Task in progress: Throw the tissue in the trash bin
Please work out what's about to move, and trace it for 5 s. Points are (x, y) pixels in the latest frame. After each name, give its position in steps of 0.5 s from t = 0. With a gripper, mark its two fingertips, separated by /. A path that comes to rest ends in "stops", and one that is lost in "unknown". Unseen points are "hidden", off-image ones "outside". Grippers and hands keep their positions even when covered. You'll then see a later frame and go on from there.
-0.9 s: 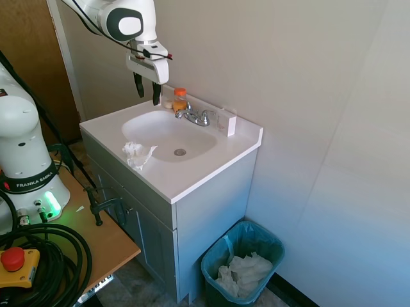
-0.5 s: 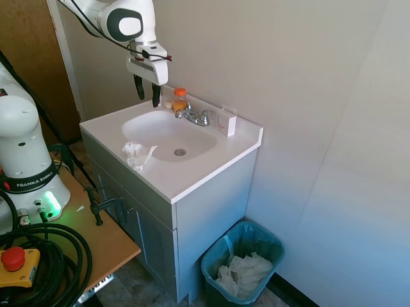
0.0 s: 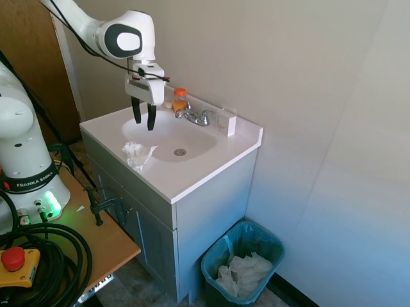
crumpled white tissue: (137, 155) (137, 155) (137, 156) (137, 157) (139, 157) (142, 155) (154, 138) (191, 124) (233, 156) (249, 186) (249, 205)
black two-finger robot gripper: (138, 123)/(150, 130) (138, 139)/(150, 146) (139, 148)/(150, 156) (142, 152)/(149, 158) (144, 153)/(148, 156) (147, 151)/(149, 152) (159, 134)/(160, 135) (196, 120)/(197, 121) (239, 151)/(240, 152) (256, 180)/(257, 182) (256, 200)/(256, 202)

